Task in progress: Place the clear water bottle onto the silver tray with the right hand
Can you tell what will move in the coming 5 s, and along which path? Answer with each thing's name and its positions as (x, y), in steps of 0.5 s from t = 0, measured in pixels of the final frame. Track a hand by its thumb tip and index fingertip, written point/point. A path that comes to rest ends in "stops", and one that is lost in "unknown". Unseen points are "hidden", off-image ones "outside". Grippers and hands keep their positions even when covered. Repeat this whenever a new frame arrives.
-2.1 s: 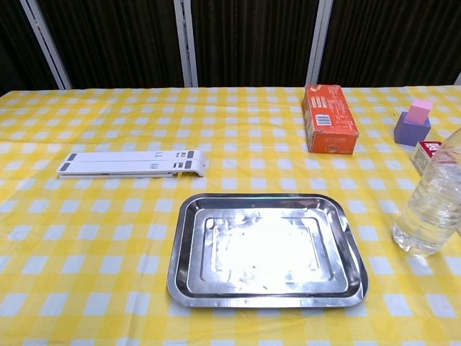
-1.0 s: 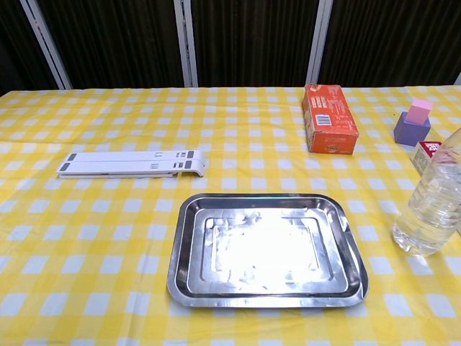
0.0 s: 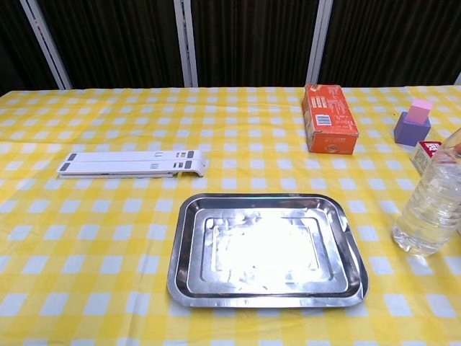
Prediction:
clear water bottle: (440, 191) (433, 182) (436, 187) (434, 180) (412, 154) (354, 125) (336, 113) (376, 6) (390, 55) (371, 127) (402, 8)
right robot hand: outside (433, 221)/(416, 149) (419, 198)/(412, 162) (406, 177)/(406, 165) (376, 160)/(377, 147) (303, 141)/(307, 126) (280, 143)/(286, 128) outside (339, 64)/(341, 49) (317, 160)/(318, 143) outside

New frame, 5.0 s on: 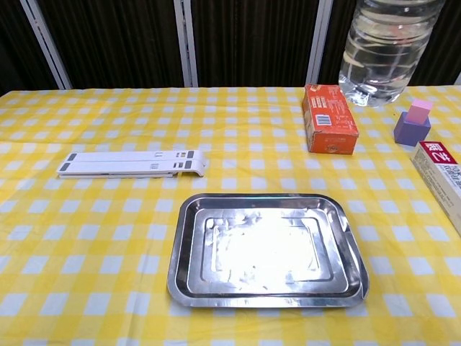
clear water bottle: (404, 0) (408, 56) (337, 134) (278, 137) (408, 101) (383, 120) (275, 171) (264, 181) (273, 184) (272, 204) (259, 206)
right robot hand: outside (356, 68)/(356, 55) (287, 153)/(291, 137) (225, 159)/(235, 141) outside outside (225, 189)/(235, 171) (219, 194)/(233, 177) (229, 191)/(243, 176) (230, 207)/(243, 189) (218, 242)/(235, 177)

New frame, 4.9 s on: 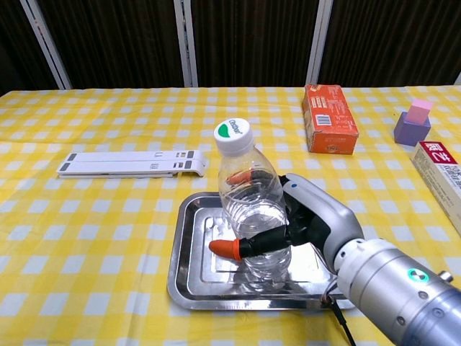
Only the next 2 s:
clear water bottle: (254, 207) (279, 203) (299, 206) stops
right robot hand: (210, 246)/(227, 181) (251, 225)/(268, 161) (330, 237)/(321, 165) (440, 262)/(408, 161) outside

